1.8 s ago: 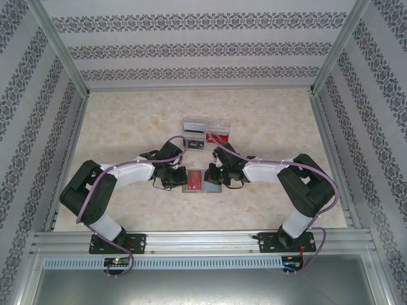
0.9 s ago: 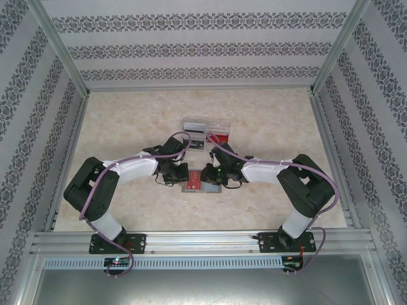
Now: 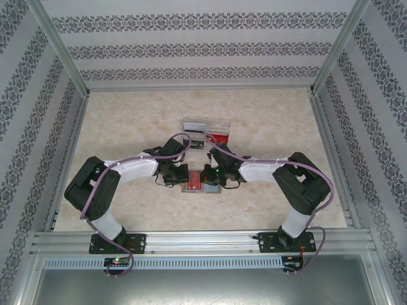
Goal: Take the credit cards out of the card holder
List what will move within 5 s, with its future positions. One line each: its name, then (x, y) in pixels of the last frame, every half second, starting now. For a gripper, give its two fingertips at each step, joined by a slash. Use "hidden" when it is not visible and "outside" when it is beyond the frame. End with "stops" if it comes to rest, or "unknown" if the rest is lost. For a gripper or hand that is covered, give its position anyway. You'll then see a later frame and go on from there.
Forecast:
red credit card: (193, 180) (195, 180) (198, 180) (200, 180) (204, 166) (208, 153) (212, 140) hidden hidden hidden hidden
left gripper: (185, 182)/(185, 179) (185, 182)/(185, 179) (185, 182)/(185, 179) (186, 182)/(186, 179) (184, 173)/(183, 169) (182, 165)/(181, 159) (180, 156)/(178, 149) (176, 154)/(174, 147) (173, 153)/(171, 146) stops
right gripper: (200, 180)/(201, 177) (202, 180)/(203, 177) (204, 180)/(205, 177) (206, 180)/(207, 177) (208, 167)/(209, 164) (210, 154)/(211, 151) (212, 140)/(214, 139) (212, 140)/(214, 138) (212, 140)/(214, 138) (213, 138)/(214, 137) (214, 136)/(215, 134)

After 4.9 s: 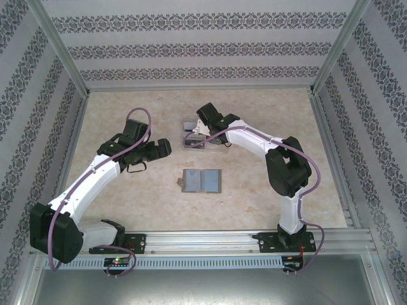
left gripper: (170, 153)/(168, 146) (170, 156)/(168, 149) (172, 159)/(170, 152) (178, 165)/(176, 159) (181, 171)/(180, 166) (184, 176)/(183, 172) (188, 182)/(187, 179) (193, 181)/(192, 177) (202, 177)/(202, 174) (204, 175)/(204, 171) (198, 176)/(198, 173)
right gripper: (214, 137)/(215, 135) (214, 134)/(216, 132) (215, 137)/(218, 135) (222, 161)/(223, 157) (220, 168)/(221, 164) (218, 175)/(219, 171) (216, 182)/(217, 179) (216, 182)/(217, 179) (218, 181)/(218, 178) (220, 178)/(221, 174) (214, 179)/(214, 175)

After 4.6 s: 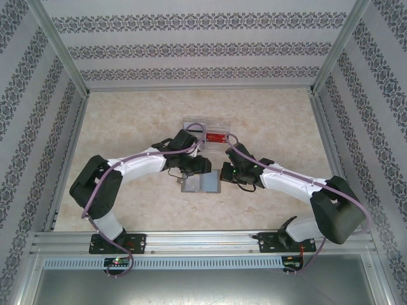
white credit card: (193, 180) (193, 180) (193, 180) (193, 181) (194, 181) (194, 181) (193, 181) (193, 181) (194, 181) (201, 181) (210, 176)
left gripper: (204, 174)/(203, 171) (197, 177)/(196, 174) (189, 180)/(189, 177) (184, 182)/(184, 179) stops
right gripper: (221, 177)/(221, 173) (212, 179)/(213, 175) (204, 181)/(204, 177) (200, 182)/(200, 178) (202, 182)/(203, 179) (201, 181)/(202, 178) (198, 180)/(199, 176) (199, 181)/(199, 177) (201, 181)/(202, 178) (208, 181)/(209, 179) (217, 176)/(217, 173)

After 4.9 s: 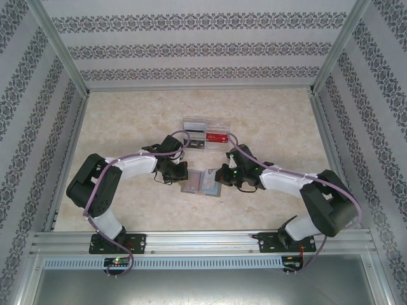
white credit card: (209, 180) (218, 158) (210, 142) (201, 132) (196, 131) stops
left gripper: (185, 182)/(185, 179) (188, 174)/(187, 170) (173, 163)/(171, 158) (162, 159)/(159, 153) (156, 164)/(153, 157) (154, 166)/(151, 159) (154, 166)/(151, 160) (159, 164)/(156, 158) (170, 169)/(169, 164) (183, 176)/(182, 172) (188, 180)/(188, 177)
right gripper: (216, 180)/(216, 177) (223, 159)/(223, 157) (211, 142)/(213, 140) (201, 130)/(203, 128) (195, 129)/(197, 127) (194, 130)/(195, 128) (192, 131)/(196, 128) (196, 128)/(199, 125) (204, 148)/(207, 145) (214, 173)/(215, 170) (217, 184)/(218, 181)

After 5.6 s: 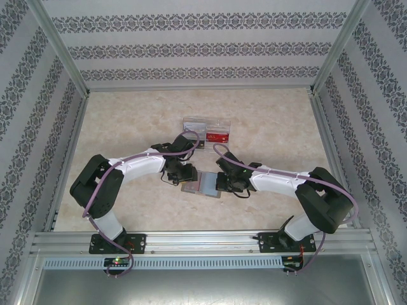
left gripper: (188, 182)/(188, 179) (188, 183)/(187, 180) (194, 182)/(193, 179) (203, 180)/(202, 177) (201, 177)/(201, 174) (192, 174)/(191, 171) (189, 177)/(189, 174) (186, 180)/(186, 177) stops
right gripper: (217, 186)/(218, 182) (216, 185)/(217, 182) (216, 185)/(216, 182) (216, 185)/(217, 181) (214, 182)/(214, 179) (208, 180)/(208, 177) (204, 181)/(205, 178) (200, 182)/(201, 179) stops

